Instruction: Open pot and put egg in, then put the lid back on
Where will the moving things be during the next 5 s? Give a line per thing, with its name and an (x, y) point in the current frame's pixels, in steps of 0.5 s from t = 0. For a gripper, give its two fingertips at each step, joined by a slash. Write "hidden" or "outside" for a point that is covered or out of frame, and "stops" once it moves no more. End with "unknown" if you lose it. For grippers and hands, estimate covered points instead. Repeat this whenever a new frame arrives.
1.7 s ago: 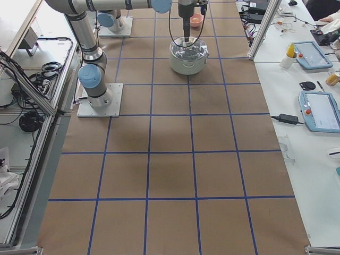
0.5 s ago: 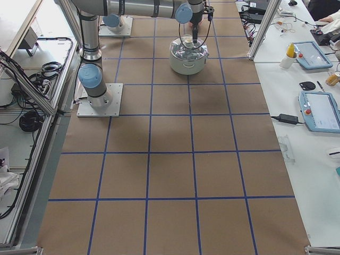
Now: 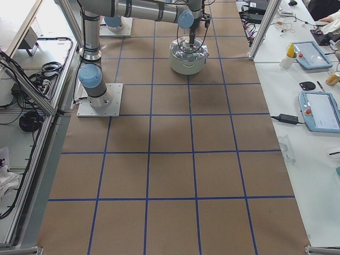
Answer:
glass pot lid: (189, 49) (189, 49) (189, 47) (189, 45) (191, 47) (194, 55) (197, 63) stops
robot's left gripper: (200, 11)/(201, 18) (195, 13)/(197, 19) (194, 15)/(196, 21) (194, 17)/(196, 23) (194, 18)/(196, 24) (194, 20)/(196, 26) (194, 21)/(195, 26) (195, 22)/(195, 26) (195, 22)/(195, 25) (195, 18)/(196, 21) (193, 11)/(193, 14)
robot's right gripper: (193, 38)/(192, 48) (190, 39)/(189, 48) (189, 43)/(188, 48) (189, 39)/(189, 44) (193, 41)/(193, 47) (197, 52)/(198, 58) stops

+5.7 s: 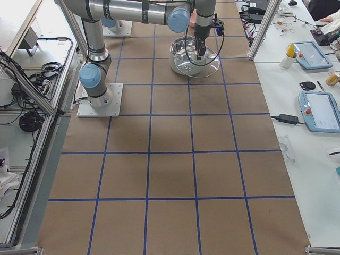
glass pot lid: (197, 63) (198, 64) (198, 64) (198, 65) (198, 65) (198, 65) (197, 63) (197, 60) (195, 53) (194, 49) (194, 46)
robot's left gripper: (188, 15)/(189, 18) (188, 26)/(190, 29) (188, 40)/(190, 44) (190, 47)/(192, 51) (188, 51)/(190, 55) (188, 50)/(191, 56) (188, 40)/(192, 47) (180, 22)/(184, 30) (180, 9)/(182, 18) outside outside
robot's right gripper: (197, 54)/(199, 60) (197, 54)/(199, 60) (198, 56)/(199, 62) (198, 57)/(199, 63) (198, 57)/(199, 63) (198, 56)/(199, 62) (198, 56)/(199, 62) (197, 52)/(197, 58) (196, 46)/(196, 51) (195, 40)/(194, 45) (194, 38)/(193, 43)

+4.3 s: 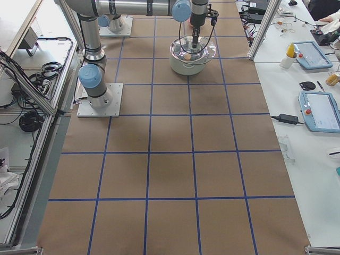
robot's left gripper: outside/(183, 2) outside stops
robot's right gripper: (195, 42)/(194, 48) (194, 38)/(193, 43) (194, 39)/(193, 44) (192, 40)/(191, 45) (192, 40)/(190, 45) (191, 41)/(189, 46) (189, 41)/(188, 46) (189, 42)/(188, 46) (189, 41)/(188, 46) (190, 38)/(188, 47) (194, 37)/(192, 46)

